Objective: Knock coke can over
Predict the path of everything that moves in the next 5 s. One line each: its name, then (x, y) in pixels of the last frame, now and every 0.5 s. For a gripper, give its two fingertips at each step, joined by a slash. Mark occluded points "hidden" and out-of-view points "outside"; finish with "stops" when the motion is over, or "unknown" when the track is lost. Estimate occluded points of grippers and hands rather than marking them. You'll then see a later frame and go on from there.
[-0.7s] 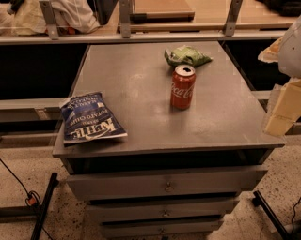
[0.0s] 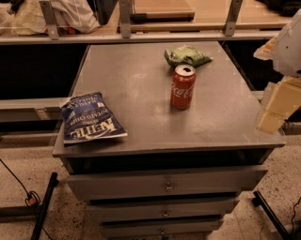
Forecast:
red Coca-Cola can: (183, 88) (183, 88) (183, 88) (183, 88) (183, 88) (183, 88) (183, 88) (183, 88) (182, 88) (182, 89) (183, 80)
robot gripper: (262, 129)/(255, 55) (242, 121)/(244, 50) (223, 110)/(233, 49) (206, 101)/(221, 51) (195, 101)/(212, 57) (188, 104)/(206, 64) (182, 107)/(201, 68) (172, 103)/(192, 67) (168, 95)/(182, 71) (168, 90)/(179, 76) (170, 83)/(178, 68)

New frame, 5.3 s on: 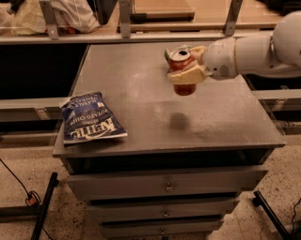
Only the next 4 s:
red Coca-Cola can: (183, 72) (186, 69) (190, 85) (196, 100) (207, 99) (218, 97) (216, 103) (209, 112) (201, 120)
robot gripper: (169, 77)/(177, 60) (175, 82)/(178, 63) (182, 100)/(182, 80) (190, 117)/(188, 95) (202, 116)/(199, 94) (214, 115)/(210, 93) (218, 119)/(207, 91) (218, 126)/(197, 87) (217, 133)/(187, 84)

